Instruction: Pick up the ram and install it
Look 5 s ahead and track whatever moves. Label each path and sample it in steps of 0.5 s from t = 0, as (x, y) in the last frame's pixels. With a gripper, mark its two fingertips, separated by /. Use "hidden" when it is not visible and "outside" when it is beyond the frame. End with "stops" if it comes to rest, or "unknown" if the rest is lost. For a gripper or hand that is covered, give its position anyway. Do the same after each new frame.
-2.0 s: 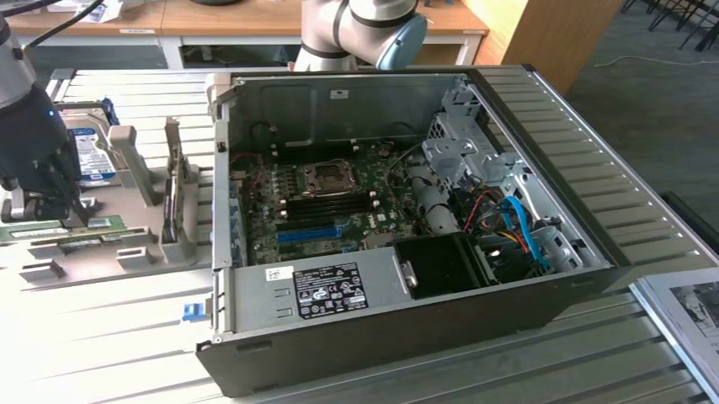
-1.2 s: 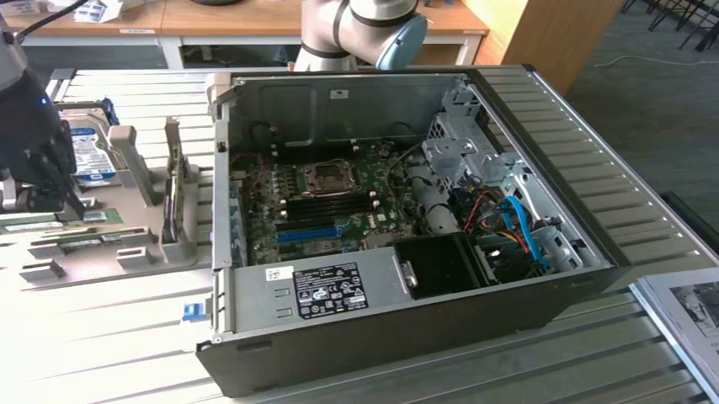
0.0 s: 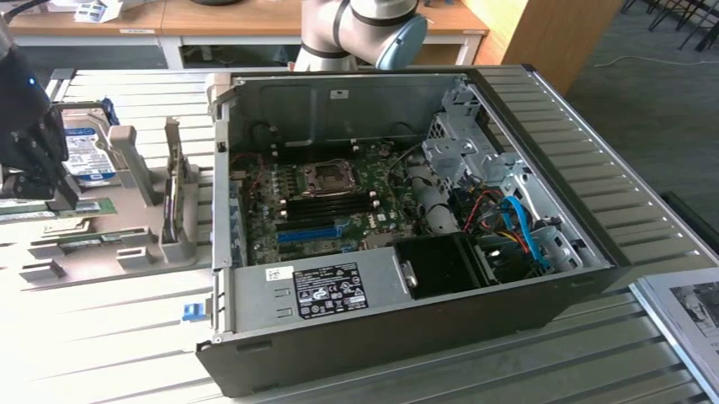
green RAM stick: (40, 212) (37, 208) (33, 204) (29, 201) (25, 197) (22, 192) (18, 188) (15, 184) (12, 180) (9, 177) (7, 174)
black robot gripper: (62, 210)/(64, 205) (59, 206)/(61, 202) (55, 202)/(57, 198) (52, 198)/(54, 194) (49, 194)/(51, 189) (45, 189)/(48, 185) (42, 185)/(45, 181) (40, 182)/(42, 178) (36, 178)/(39, 173) (34, 174)/(36, 170) (32, 171)/(34, 167)

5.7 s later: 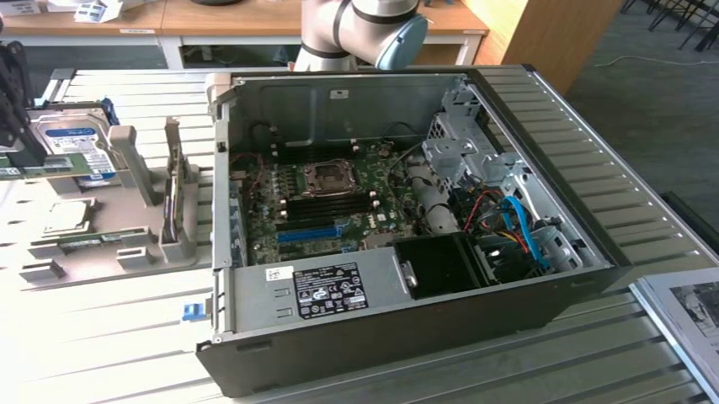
green RAM stick: (5, 171) (4, 170) (4, 169) (7, 168) (16, 167) (29, 166) (43, 165) (55, 164) (68, 163) (80, 162) (93, 161)
black robot gripper: (29, 167)/(31, 163) (29, 166)/(31, 162) (28, 165)/(31, 161) (31, 165)/(34, 160) (40, 164)/(42, 159) (52, 163)/(54, 158) (65, 161)/(68, 157) (78, 161)/(80, 156) (91, 160)/(93, 155) (104, 159)/(106, 155) (117, 158)/(119, 154)

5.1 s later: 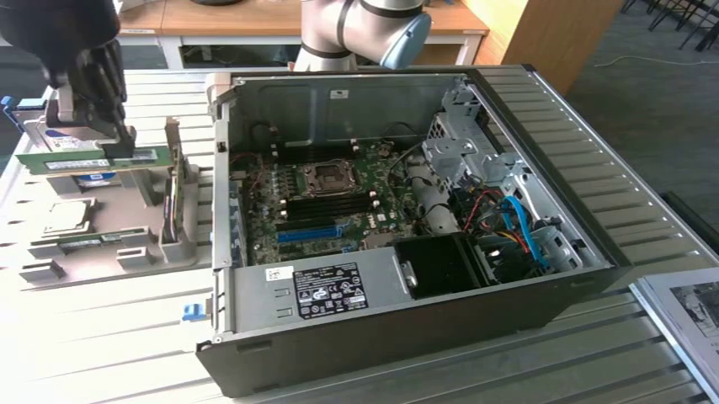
green RAM stick: (95, 160) (107, 160) (118, 159) (130, 158) (144, 157) (158, 156) (171, 155) (185, 154) (199, 153) (214, 152) (228, 151)
black robot gripper: (119, 158)/(121, 154) (131, 157)/(133, 153) (143, 157)/(145, 152) (155, 156)/(157, 151) (169, 155)/(170, 150) (182, 154)/(183, 149) (196, 153)/(197, 148) (209, 151)/(210, 147) (223, 151)/(224, 146) (237, 150)/(238, 145) (251, 149)/(253, 144)

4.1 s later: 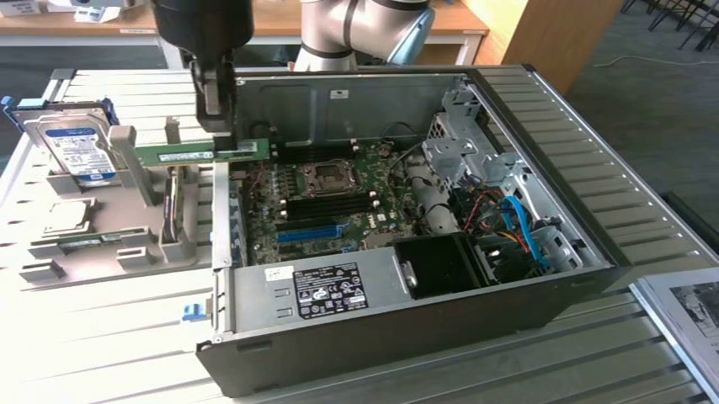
green RAM stick: (202, 153) (217, 152) (230, 151) (244, 150) (257, 149) (269, 149) (282, 148) (294, 147) (304, 146) (315, 145) (322, 145)
black robot gripper: (226, 150)/(227, 146) (240, 150)/(241, 145) (254, 149)/(255, 144) (267, 148)/(268, 144) (280, 147)/(281, 143) (293, 146)/(293, 142) (306, 145)/(306, 141) (318, 145)/(318, 140) (329, 144)/(329, 139) (340, 143)/(339, 138) (346, 143)/(345, 138)

